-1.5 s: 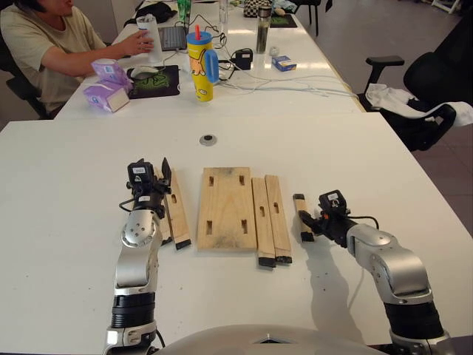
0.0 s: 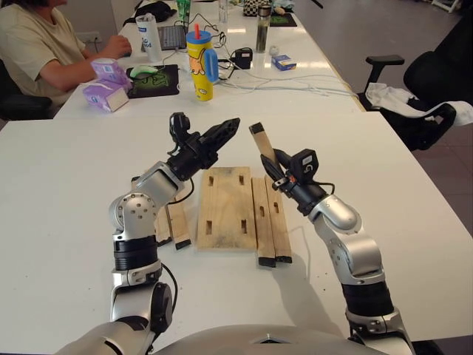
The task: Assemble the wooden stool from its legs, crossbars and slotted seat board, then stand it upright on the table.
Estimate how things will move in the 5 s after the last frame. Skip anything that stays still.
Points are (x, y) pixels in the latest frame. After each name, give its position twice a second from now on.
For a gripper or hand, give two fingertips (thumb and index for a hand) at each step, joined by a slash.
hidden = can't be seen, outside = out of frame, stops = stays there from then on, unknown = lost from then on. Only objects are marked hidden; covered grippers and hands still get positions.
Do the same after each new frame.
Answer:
short wooden crossbar: (267, 152) (254, 151) (249, 152) (200, 164) (159, 179) (154, 191) (159, 185) (165, 180) stops
long slotted wooden leg: (159, 206) (159, 206) (159, 206) (159, 206) (159, 206) (158, 206) (154, 207) (150, 207) stops
left gripper: (235, 119)/(240, 119) (240, 120)/(246, 123) (236, 121)/(243, 125) (181, 139)/(187, 142) (133, 158)/(140, 159) (128, 170)/(135, 171) (143, 166)/(150, 167) (156, 162)/(162, 164) (158, 161)/(166, 162) (151, 146)/(169, 147) (152, 134)/(172, 134)
right gripper: (261, 155)/(273, 149) (247, 155)/(259, 147) (242, 157)/(255, 149) (257, 164)/(270, 157) (268, 169)/(282, 164) (265, 171)/(279, 164) (262, 173)/(275, 166) (259, 174)/(273, 168) (258, 174)/(272, 167) (256, 175)/(269, 169) (250, 175)/(264, 169)
human hand on the left: (126, 52)/(131, 49) (75, 95)/(74, 99) (58, 115)/(55, 121) outside outside outside outside outside outside outside outside

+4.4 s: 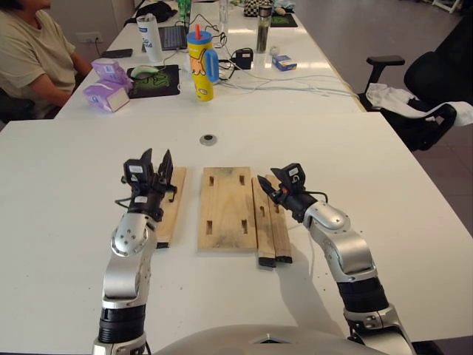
short wooden crossbar: (167, 183) (167, 183) (167, 183) (167, 183) (172, 172) (185, 146) (198, 120) (230, 127) (244, 134) (243, 144) (238, 158)
long slotted wooden leg: (171, 207) (170, 208) (170, 208) (170, 207) (178, 197) (196, 171) (214, 145) (251, 153) (266, 161) (269, 167) (269, 174)
left gripper: (151, 149)/(169, 149) (152, 137)/(172, 136) (145, 113)/(167, 115) (142, 116)/(164, 119) (159, 145)/(177, 146) (168, 116)/(184, 122) (176, 88)/(191, 97) (206, 91)/(220, 102) (219, 96)/(233, 108) (221, 128)/(232, 142) (221, 180)/(227, 197)
right gripper: (257, 175)/(271, 169) (251, 175)/(265, 169) (250, 174)/(263, 168) (252, 178)/(265, 172) (258, 176)/(269, 170) (266, 162)/(274, 158) (275, 147)/(278, 145) (280, 138)/(276, 140) (283, 134)/(274, 141) (281, 144)/(273, 146) (274, 156)/(269, 153)

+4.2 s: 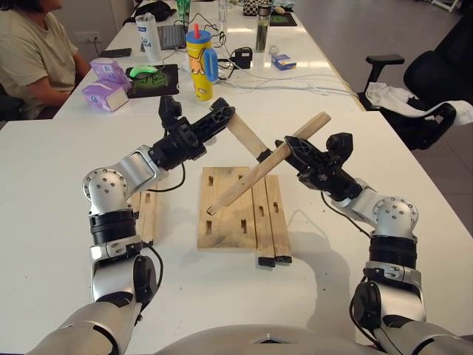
slotted wooden seat board: (226, 209) (226, 209) (226, 209) (226, 208) (228, 201) (232, 192) (225, 189) (230, 190) (232, 190) (234, 189) (236, 187)
short wooden crossbar: (246, 135) (241, 150) (236, 164) (228, 183) (223, 196) (229, 181) (218, 177) (222, 177) (225, 177) (228, 177) (235, 175)
long slotted wooden leg: (269, 163) (269, 170) (269, 177) (267, 185) (262, 188) (265, 178) (253, 176) (258, 177) (261, 176) (264, 175) (271, 170)
long slotted wooden leg: (262, 221) (262, 221) (262, 221) (262, 221) (264, 221) (266, 222) (263, 221) (267, 222) (266, 222) (265, 222) (276, 217)
long slotted wooden leg: (278, 218) (278, 218) (278, 218) (278, 218) (280, 219) (282, 220) (279, 219) (282, 220) (285, 220) (287, 220) (296, 217)
left gripper: (221, 98)/(235, 109) (221, 149)/(230, 164) (220, 200)/(225, 219) (221, 240)/(221, 262) (225, 231)/(227, 253) (228, 218)/(234, 237) (217, 212)/(226, 230) (220, 214)/(231, 229) (223, 213)/(233, 229) (225, 213)/(236, 229) (232, 212)/(243, 227)
right gripper: (285, 137)/(276, 142) (278, 149)/(271, 149) (271, 161)/(267, 155) (261, 179)/(259, 166) (252, 200)/(251, 179) (263, 196)/(268, 172) (265, 206)/(279, 195) (252, 224)/(269, 220) (254, 226)/(272, 221) (256, 227)/(274, 221) (266, 221)/(281, 215)
human hand on the right: outside outside outside (117, 47)/(127, 46) (132, 47)/(141, 49) (133, 49)/(141, 50) (133, 50)/(140, 50) (141, 53)/(149, 54) (143, 53)/(151, 54) stops

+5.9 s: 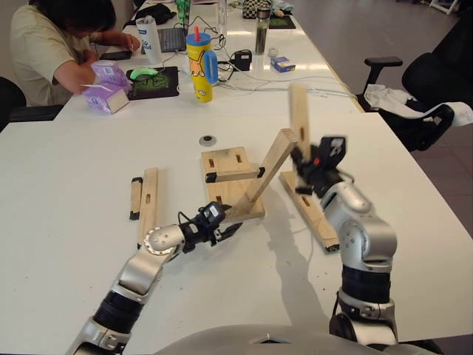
long slotted wooden leg: (301, 139) (285, 129) (253, 159) (244, 197) (241, 197) (217, 185) (193, 173) (187, 169) (193, 173) (198, 175) (207, 170)
left gripper: (231, 206)/(242, 223) (219, 173)/(225, 189) (216, 144)/(217, 158) (223, 156)/(224, 168) (214, 163)/(220, 172) (194, 155)/(201, 165) (175, 147)/(183, 157) (173, 146)/(181, 160) (183, 151)/(191, 170) (190, 154)/(197, 175) (204, 153)/(211, 172)
right gripper: (293, 148)/(307, 146) (283, 144)/(296, 138) (259, 181)/(264, 166) (252, 215)/(256, 197) (251, 219)/(256, 199) (240, 221)/(248, 203) (230, 222)/(240, 208) (226, 221)/(236, 208) (227, 220)/(236, 206) (226, 220)/(236, 206) (221, 222)/(229, 211)
human hand on the left: (90, 55)/(94, 51) (89, 53)/(93, 50) (89, 53)/(93, 50) (89, 53)/(93, 50) (89, 53)/(93, 50) (89, 53)/(93, 50) (89, 53)/(93, 50) (91, 54)/(94, 50) (92, 55)/(96, 52) (95, 61)/(99, 57) (96, 63)/(100, 59)
human hand on the right: (130, 48)/(137, 51) (130, 46)/(138, 48) (132, 47)/(140, 50) (132, 47)/(140, 50) (132, 47)/(140, 50) (132, 47)/(140, 50) (132, 47)/(140, 50) (133, 47)/(141, 50) (135, 49)/(143, 52) (136, 54)/(144, 58) (137, 56)/(145, 60)

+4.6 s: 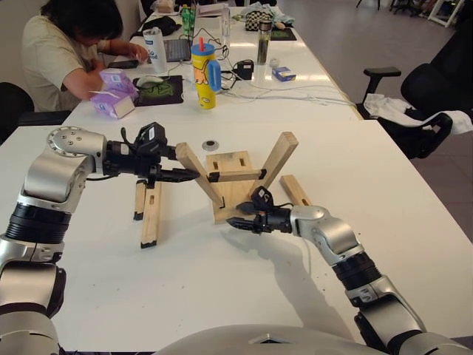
slotted wooden seat board: (235, 187) (239, 182) (239, 180) (241, 179) (243, 177) (243, 176) (241, 178) (243, 178) (241, 177) (233, 175) (227, 174)
short wooden crossbar: (237, 176) (242, 169) (245, 166) (246, 166) (247, 165) (248, 164) (245, 165) (247, 166) (246, 165) (235, 164) (227, 163)
long slotted wooden leg: (273, 167) (276, 161) (280, 159) (281, 157) (282, 156) (283, 155) (280, 156) (281, 157) (280, 155) (270, 155) (262, 155)
long slotted wooden leg: (200, 175) (209, 169) (211, 167) (212, 165) (213, 163) (212, 162) (211, 164) (214, 164) (212, 163) (201, 160) (191, 159)
left gripper: (193, 154)/(200, 175) (207, 153)/(214, 171) (209, 152)/(215, 170) (212, 151)/(217, 169) (214, 149)/(218, 167) (143, 30)/(162, 33) (206, 66)/(222, 73) (193, 16)/(217, 18) (138, 41)/(164, 41) (139, 117)/(161, 116) (122, 143)/(143, 141)
right gripper: (226, 220)/(236, 206) (220, 223)/(228, 212) (222, 151)/(238, 147) (231, 169)/(242, 167) (239, 188)/(245, 186) (239, 189)/(244, 188) (236, 190)/(242, 188) (236, 190)/(242, 188) (235, 189)/(240, 187) (222, 184)/(228, 183) (293, 155)/(299, 155)
human hand on the left: (96, 64)/(100, 60) (96, 63)/(100, 59) (97, 60)/(101, 56) (95, 59)/(99, 55) (94, 58)/(98, 54) outside (91, 64)/(95, 60) outside (89, 58)/(93, 55) (89, 56)/(93, 52) (89, 54)/(93, 50)
human hand on the right: (137, 57)/(145, 61) (137, 56)/(145, 60) (138, 53)/(146, 57) (137, 52)/(145, 56) (136, 51)/(144, 55) (135, 49)/(142, 52) (133, 55)/(141, 58) outside (131, 52)/(139, 55) (131, 49)/(139, 52) (131, 47)/(139, 50)

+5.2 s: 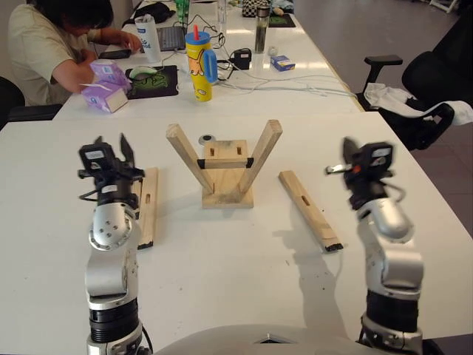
slotted wooden seat board: (227, 174) (222, 176) (218, 189) (217, 203) (218, 212) (222, 225) (230, 217) (230, 209) (230, 200) (231, 195) (231, 195)
short wooden crossbar: (225, 163) (216, 166) (194, 174) (176, 178) (174, 177) (191, 171) (214, 156) (217, 148) (220, 140) (222, 135) (222, 135)
long slotted wooden leg: (260, 156) (250, 161) (220, 182) (185, 200) (168, 201) (162, 184) (183, 160) (187, 150) (191, 140) (193, 134) (193, 134)
long slotted wooden leg: (190, 159) (182, 158) (167, 157) (162, 155) (171, 154) (210, 150) (240, 142) (244, 136) (248, 130) (250, 126) (250, 126)
left gripper: (101, 136)/(122, 133) (127, 161)/(147, 160) (103, 142)/(123, 144) (79, 112)/(98, 117) (120, 183)/(127, 196) (175, 243)/(179, 259) (188, 206)/(197, 219) (161, 199)/(173, 207) (134, 192)/(149, 194) (123, 195)/(139, 193) (128, 202)/(143, 201)
right gripper: (345, 138)/(351, 139) (296, 159)/(301, 158) (239, 187)/(242, 184) (239, 202)/(241, 199) (250, 217)/(252, 214) (235, 252)/(237, 249) (226, 243)/(229, 240) (232, 220)/(234, 217) (237, 197)/(240, 194) (239, 183)/(242, 180) (237, 183)/(240, 180)

